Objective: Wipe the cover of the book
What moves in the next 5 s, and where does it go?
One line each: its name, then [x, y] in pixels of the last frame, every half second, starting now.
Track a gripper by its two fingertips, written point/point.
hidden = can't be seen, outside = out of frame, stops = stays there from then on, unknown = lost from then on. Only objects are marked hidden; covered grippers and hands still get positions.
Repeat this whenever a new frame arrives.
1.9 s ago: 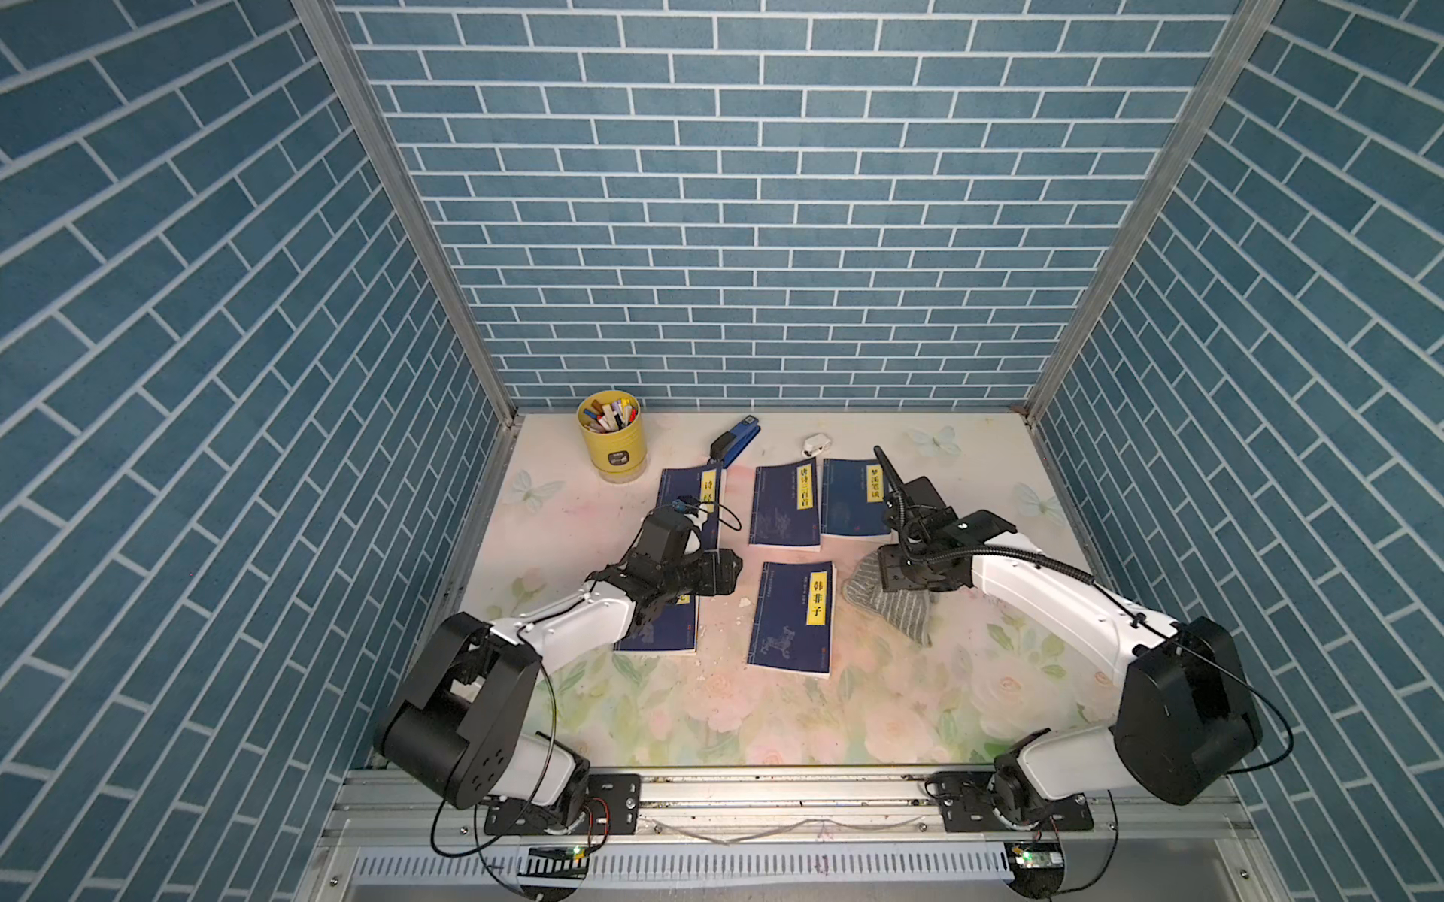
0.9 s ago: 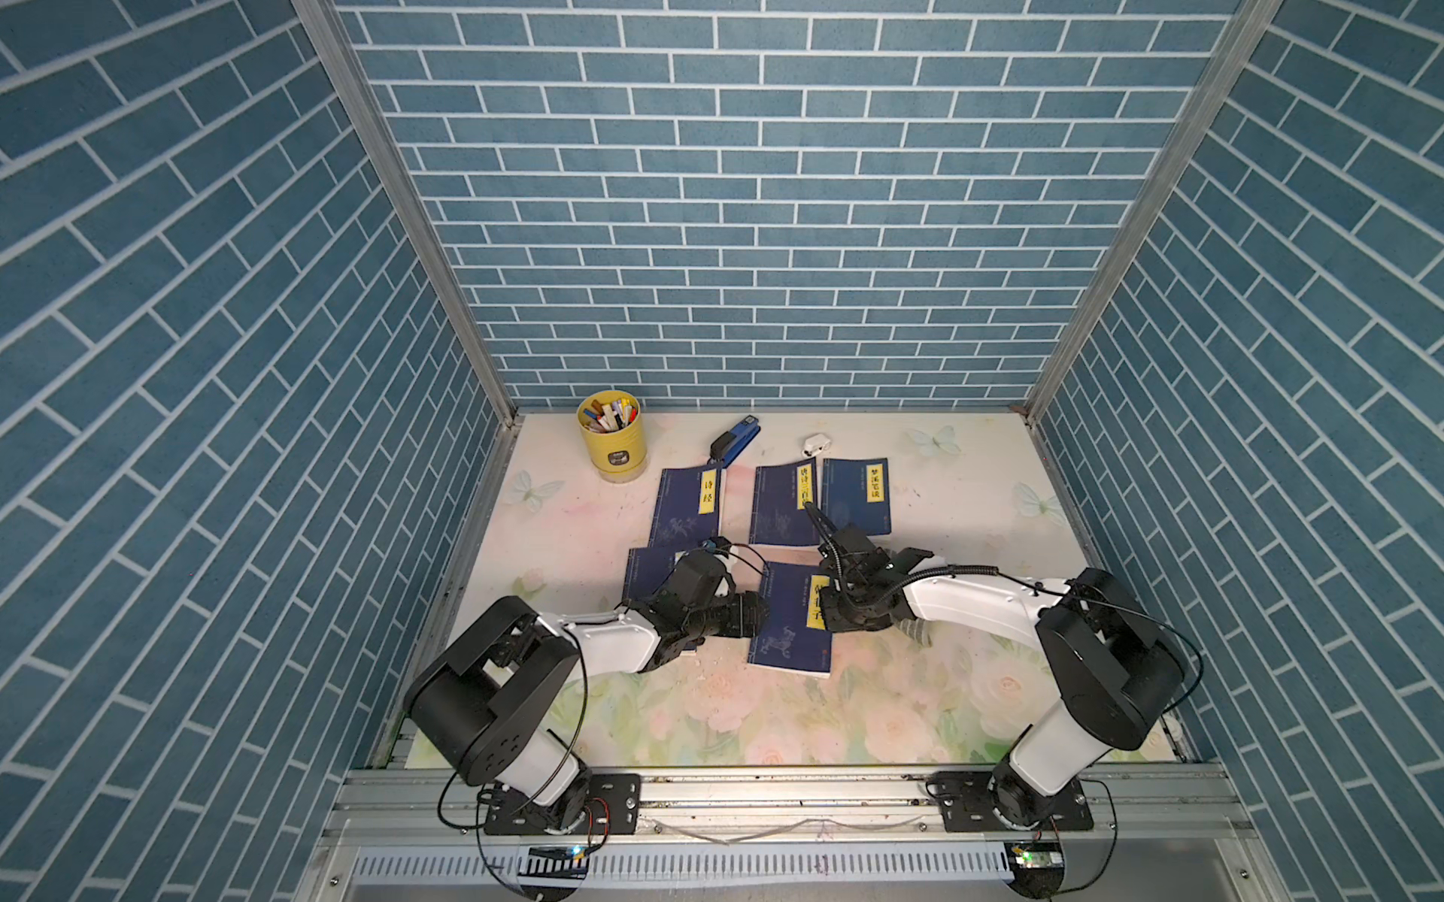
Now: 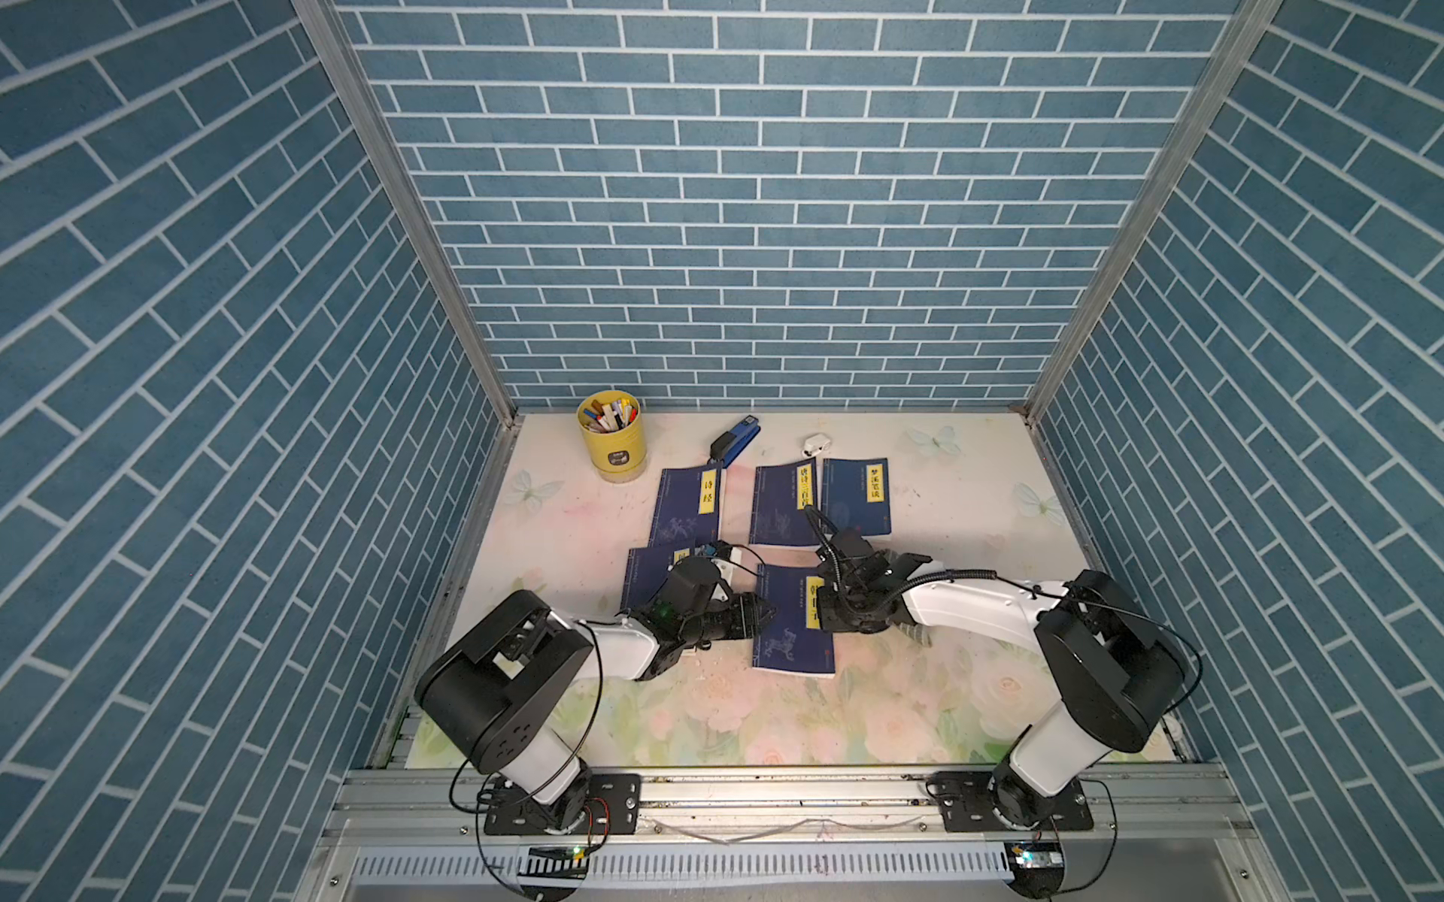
navy book with yellow label: [794, 618] [792, 611] [790, 604] [747, 568] [687, 578] [665, 584] [664, 590] stops
robot's left gripper: [757, 612]/[777, 611] [764, 606]/[777, 604] [768, 604]/[771, 604] [727, 565]/[730, 564] [651, 558]/[655, 557] [644, 580]/[648, 579] [644, 588]/[648, 586] [639, 593]/[644, 591] [625, 597]/[643, 591] [616, 588]/[641, 580] [620, 546]/[651, 535]
robot's right gripper: [824, 621]/[830, 621] [820, 616]/[826, 616] [816, 610]/[825, 610] [825, 539]/[852, 539] [816, 546]/[842, 546] [813, 538]/[839, 538] stops

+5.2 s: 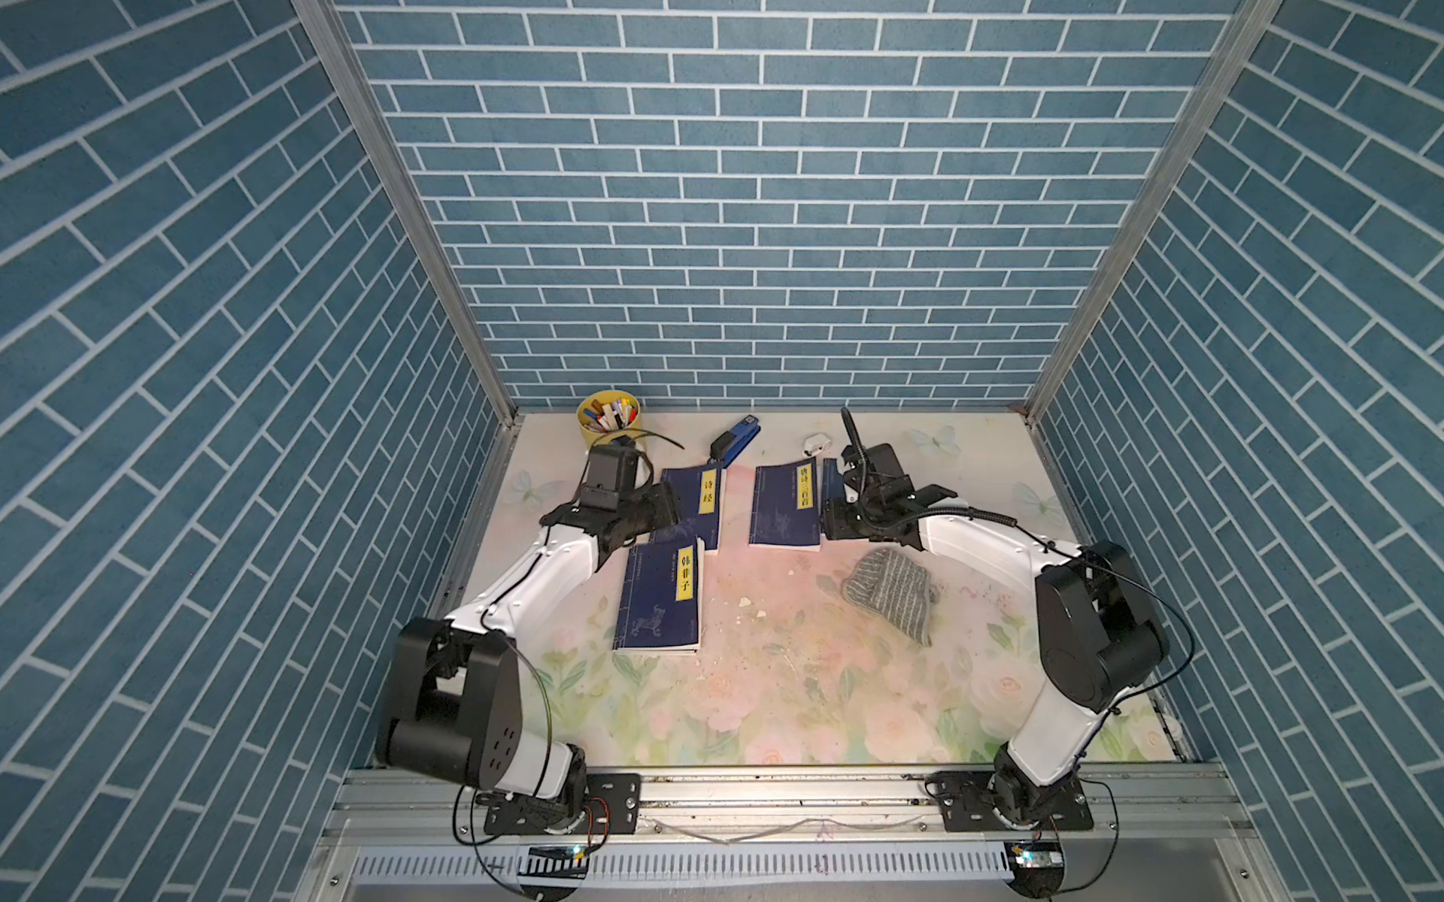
blue book with yellow label: [855, 496] [855, 496] [855, 496] [855, 496] [855, 496] [853, 503] [840, 542] [821, 589] [809, 615] stops
grey striped cloth: [891, 593] [891, 593] [891, 593] [891, 593] [891, 593] [891, 596] [888, 613] [883, 642] [888, 656] stops
robot's left gripper: [651, 508]/[682, 500] [712, 509]/[743, 506] [710, 519]/[747, 516] [712, 520]/[748, 518] [712, 524]/[748, 522] [712, 524]/[748, 522] [714, 523]/[750, 522] [712, 532]/[748, 530] [719, 551]/[755, 552] [749, 595]/[785, 602] [754, 623]/[789, 629]
robot's right gripper: [823, 519]/[850, 519] [854, 458]/[881, 459] [836, 455]/[859, 457] [835, 463]/[858, 464] [838, 456]/[863, 459] [835, 461]/[858, 462] [818, 507]/[841, 501] [811, 557]/[835, 546] [813, 580]/[839, 568] [845, 604]/[878, 597] [834, 615]/[866, 611]

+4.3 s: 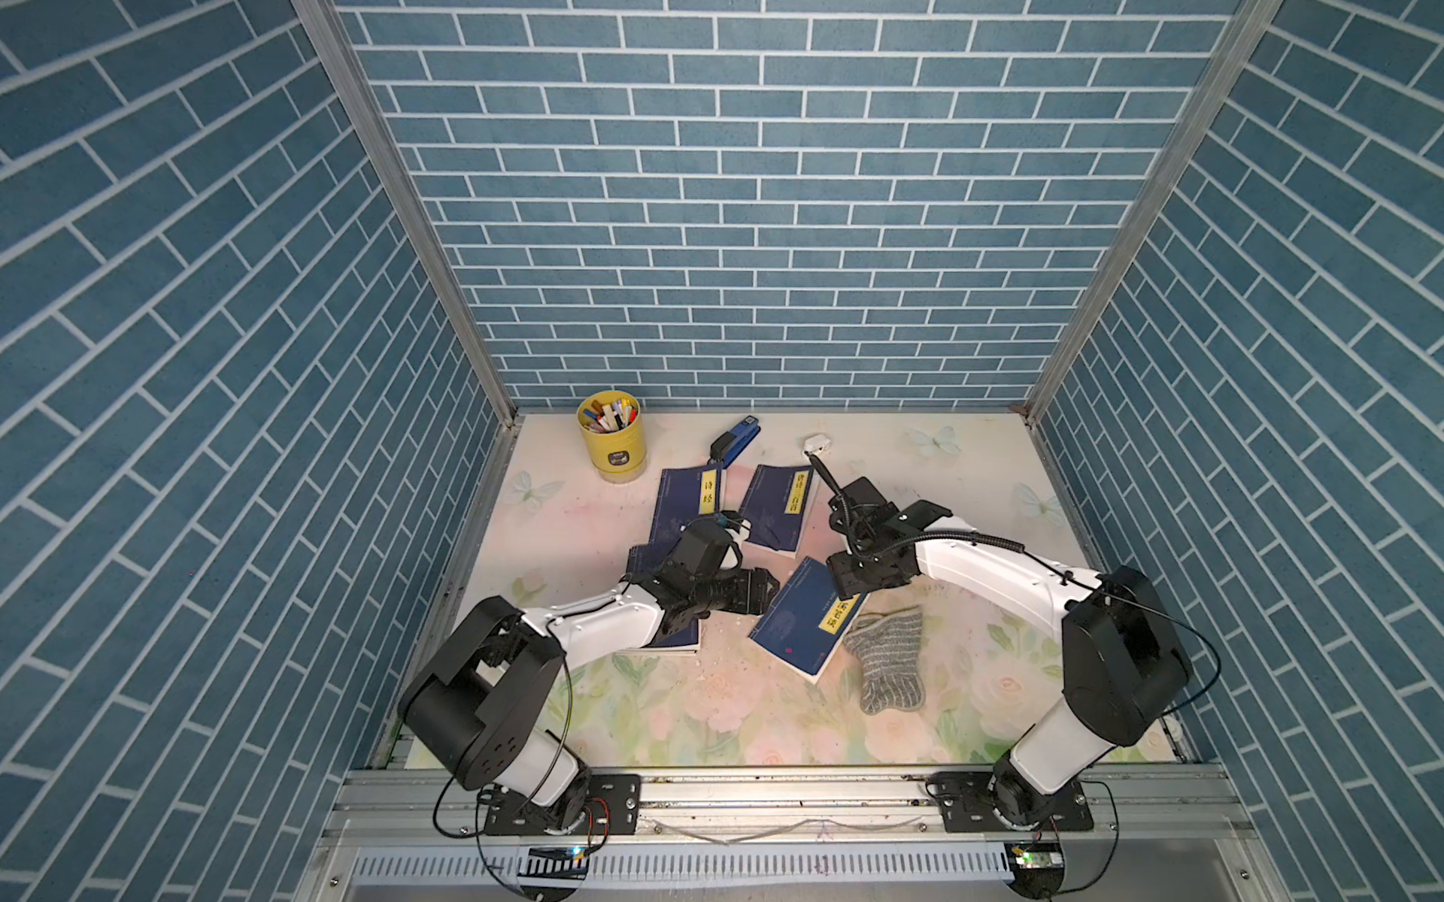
grey striped cloth: [889, 658] [889, 658] [889, 658] [889, 658] [889, 658] [895, 635] [905, 595] [905, 584] stops
robot's left gripper: [741, 581]/[777, 586] [752, 614]/[788, 621] [759, 633]/[792, 638] [773, 637]/[805, 642] [777, 595]/[814, 603] [763, 584]/[800, 591] [757, 584]/[794, 591] stops
robot's right gripper: [836, 586]/[869, 577] [840, 617]/[874, 613] [822, 602]/[852, 598] [838, 583]/[872, 576] [873, 646]/[922, 636] [889, 647]/[914, 648] [917, 594]/[921, 594] [902, 577]/[937, 581] [883, 576]/[924, 573] [882, 592]/[920, 586] [899, 587]/[908, 586]

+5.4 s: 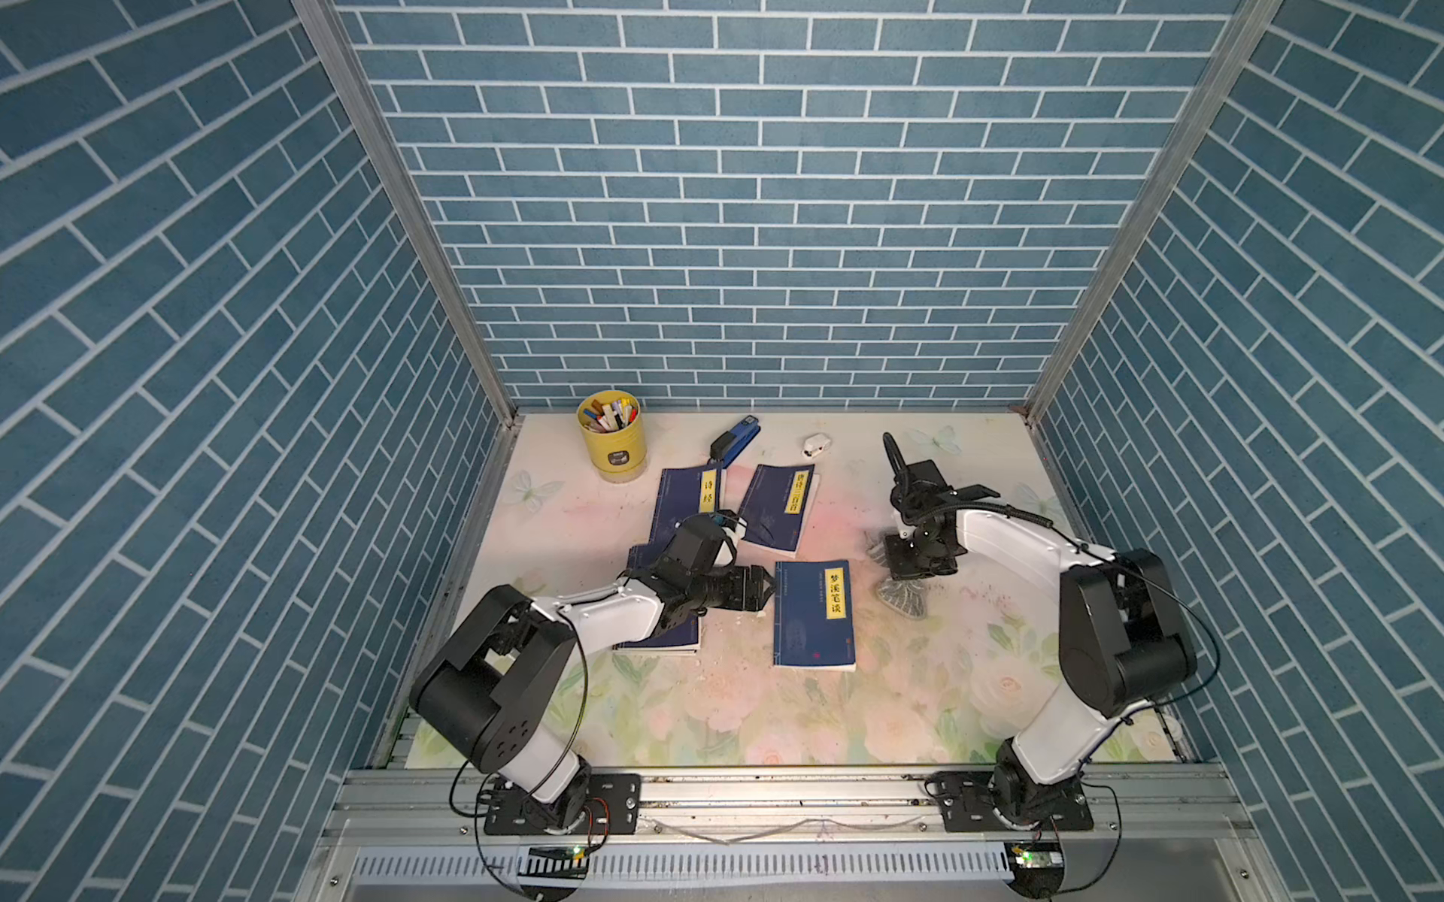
grey striped cloth: [898, 573] [853, 578] [824, 589] [817, 636] [824, 582] [824, 638] [830, 631] [830, 575] [820, 568] [815, 620] [815, 622]
robot's left gripper: [739, 581]/[775, 585] [718, 541]/[756, 543] [684, 532]/[731, 531] [678, 530]/[725, 527] stops
robot's right gripper: [899, 573]/[900, 573] [830, 553]/[832, 552] [822, 594]/[823, 593] [818, 642]/[820, 642] [822, 581]/[824, 581] [829, 645]/[830, 644] [834, 635]/[836, 634] [834, 576]/[835, 575] [819, 567]/[820, 567] [811, 626]/[812, 626] [811, 622]/[812, 621]

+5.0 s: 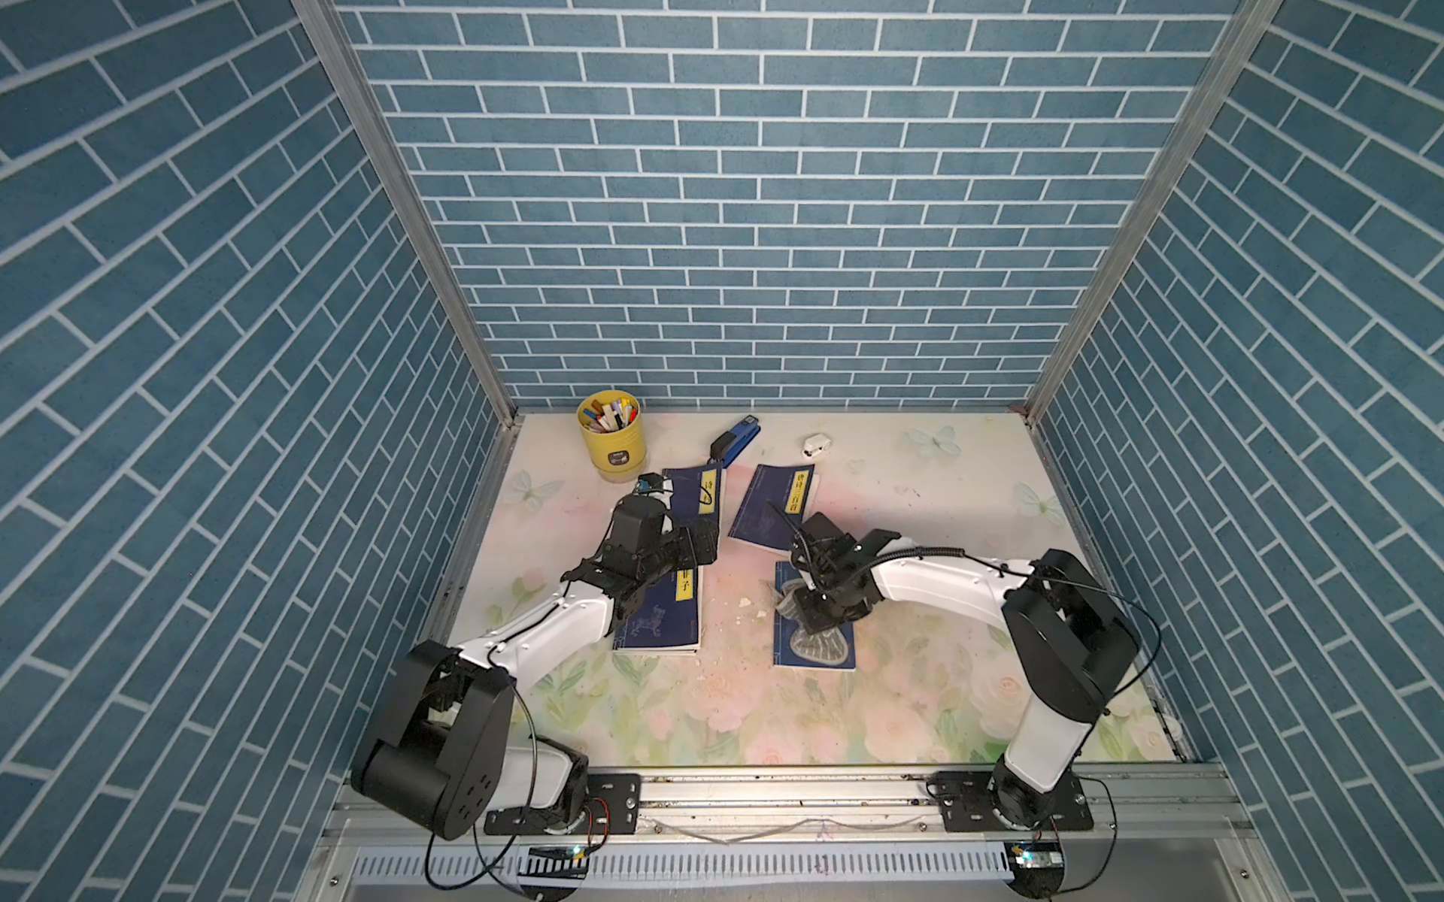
grey striped cloth: [815, 622] [808, 630] [796, 596] [784, 610] [781, 647] [788, 651] [782, 592] [790, 633] [805, 632] [816, 615] [820, 602]
robot's right gripper: [811, 622]/[812, 621] [806, 606]/[808, 605] [790, 593]/[792, 593] [784, 600]/[785, 599] [780, 658]/[781, 657] [789, 663]/[790, 662] [781, 579]/[782, 579] [796, 651]/[798, 650] [807, 584]/[808, 584] [820, 658]/[821, 657] [834, 659]/[836, 659]

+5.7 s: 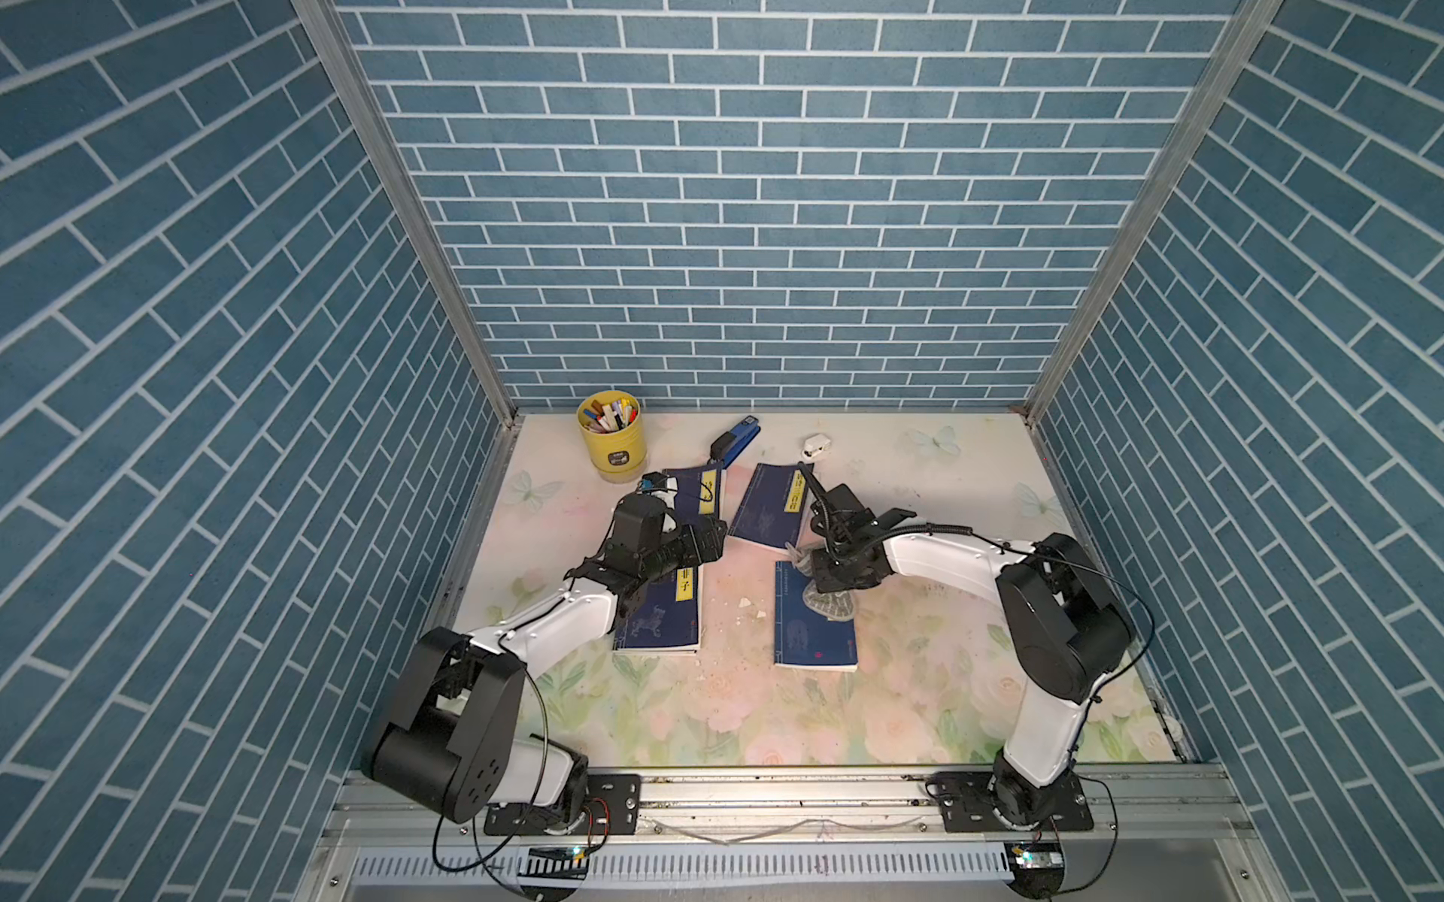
blue book with yellow label: [815, 613] [815, 613] [815, 613] [815, 613] [815, 613] [815, 613] [815, 614] [809, 618] [798, 619] [790, 621] [785, 622]
grey striped cloth: [826, 584] [835, 652] [882, 634] [909, 595] [909, 595] [909, 594] [909, 591] [909, 585] [910, 576] stops
robot's left gripper: [680, 533]/[724, 526] [679, 532]/[724, 524] [679, 535]/[723, 528] [687, 548]/[729, 542] [710, 566]/[754, 567] [747, 602]/[786, 606] [773, 618]/[801, 619] [773, 611]/[791, 608] [765, 605]/[785, 600] [739, 613]/[770, 605] [758, 589]/[787, 584]
robot's right gripper: [828, 583]/[829, 583] [840, 653]/[841, 652] [885, 631]/[887, 631] [900, 583]/[925, 585] [878, 568]/[912, 567] [846, 609]/[867, 608] [843, 622]/[850, 622] [839, 621]/[845, 621] [827, 620]/[833, 620] [824, 624]/[827, 624] [822, 634]/[825, 634]

